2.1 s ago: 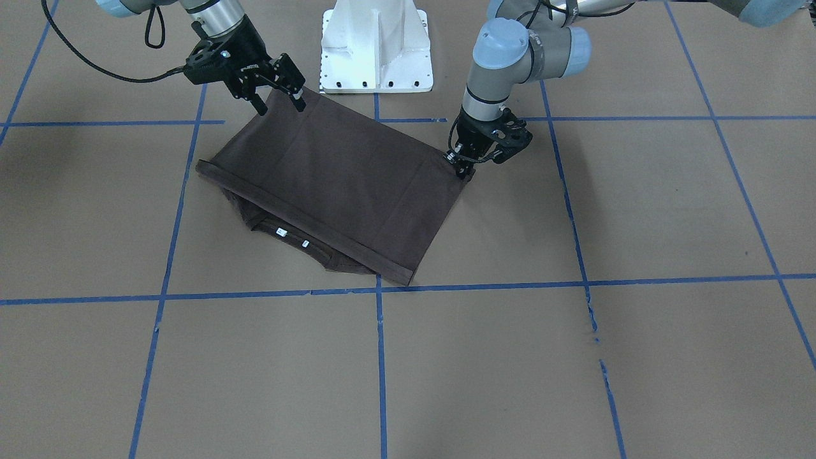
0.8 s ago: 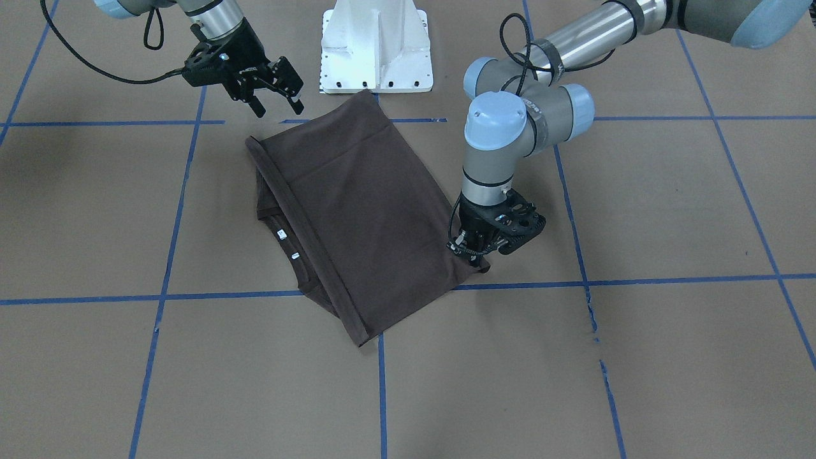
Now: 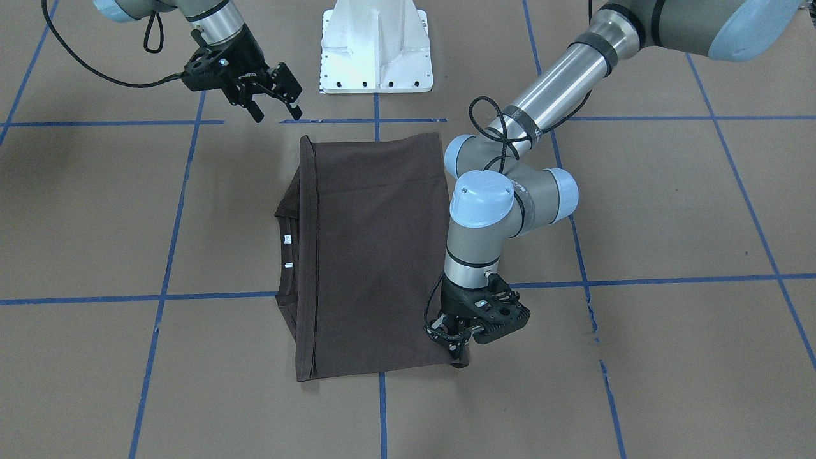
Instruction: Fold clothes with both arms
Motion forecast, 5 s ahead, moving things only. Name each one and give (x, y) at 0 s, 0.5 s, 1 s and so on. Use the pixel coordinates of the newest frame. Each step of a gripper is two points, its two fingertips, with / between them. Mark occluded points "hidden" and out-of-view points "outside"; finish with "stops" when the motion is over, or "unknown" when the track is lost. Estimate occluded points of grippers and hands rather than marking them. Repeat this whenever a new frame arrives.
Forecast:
robot's left gripper: (455, 354)/(454, 354) (472, 364)/(448, 370) (490, 343)/(442, 349) (511, 286)/(461, 286) (515, 274)/(465, 272) (516, 273)/(466, 271) (516, 274)/(466, 272) (515, 273)/(465, 271) (514, 273)/(463, 271) (513, 273)/(462, 270) (508, 265)/(460, 264)
robot's right gripper: (298, 119)/(263, 121) (297, 121)/(262, 123) (296, 131)/(258, 129) (325, 147)/(283, 141) (324, 145)/(282, 141) (319, 150)/(278, 146) (320, 147)/(280, 143) (316, 149)/(275, 145) (305, 156)/(264, 150) (281, 162)/(239, 153) (281, 164)/(237, 156)

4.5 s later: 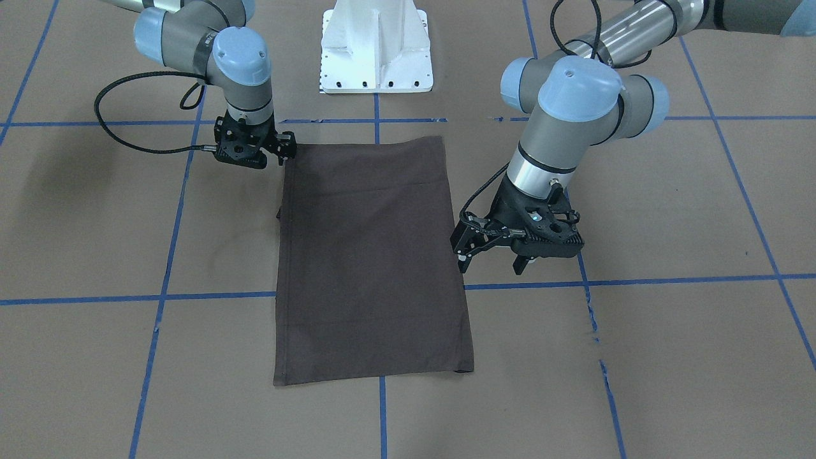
robot's left gripper: (513, 273)/(462, 270) (508, 264)/(460, 264) (476, 188)/(441, 199) (448, 152)/(419, 166) (447, 144)/(418, 159) (451, 144)/(425, 158) (444, 145)/(427, 154) (441, 144)/(427, 151) (438, 142)/(427, 148) (433, 142)/(429, 144) (427, 135)/(426, 136)
robot's right gripper: (280, 162)/(239, 154) (281, 164)/(238, 156) (297, 146)/(251, 142) (306, 141)/(260, 140) (307, 141)/(261, 140) (308, 141)/(262, 140) (308, 141)/(262, 140) (307, 141)/(261, 140) (307, 141)/(261, 140) (307, 140)/(262, 139) (312, 137)/(268, 133)

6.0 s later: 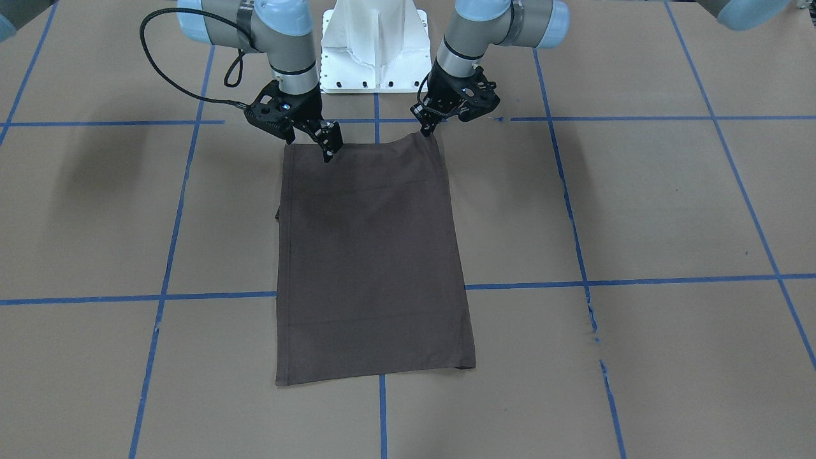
dark brown T-shirt: (371, 260) (371, 260) (371, 260) (371, 260) (371, 260) (371, 260) (371, 260) (369, 258) (367, 256) (365, 254) (368, 229)
robot's right gripper: (327, 160)/(292, 143) (326, 163)/(293, 146) (325, 162)/(291, 145) (323, 165)/(290, 147) (326, 167)/(293, 151) (322, 166)/(289, 149) (316, 166)/(284, 149) (316, 165)/(289, 150) (312, 160)/(301, 154) (311, 155)/(308, 154) (315, 143)/(313, 142)

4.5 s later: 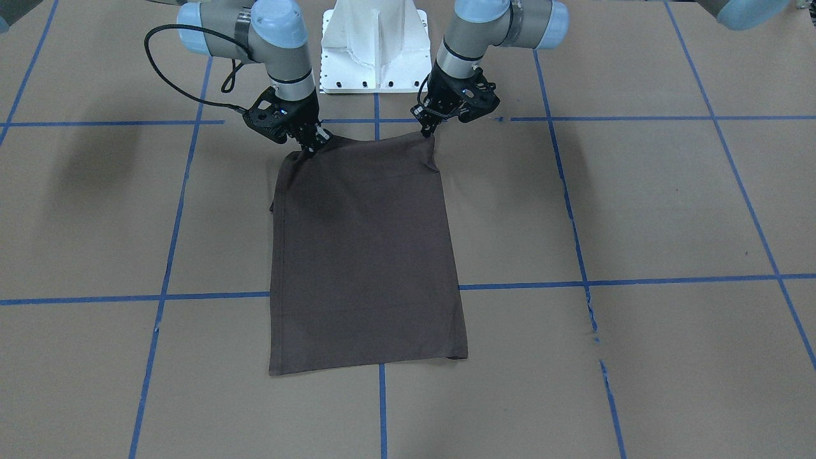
dark brown T-shirt: (365, 254) (369, 228) (376, 193) (379, 199) (382, 204) (384, 214) (385, 232) (386, 239) stops
robot's left gripper: (426, 136)/(425, 136) (423, 123)/(421, 123) (418, 61)/(416, 62) (423, 52)/(422, 52) (438, 106)/(436, 106) (444, 145)/(442, 145) (456, 225)/(455, 226) (505, 273)/(480, 283) (538, 269)/(494, 278) (709, 282)/(651, 278) outside
robot's right gripper: (311, 155)/(309, 154) (315, 142)/(313, 141) (323, 97)/(321, 96) (326, 93)/(324, 92) (319, 141)/(317, 140) (322, 197)/(319, 195) (324, 248)/(320, 244) (310, 295)/(280, 270) (250, 318)/(212, 289) (21, 341)/outside outside

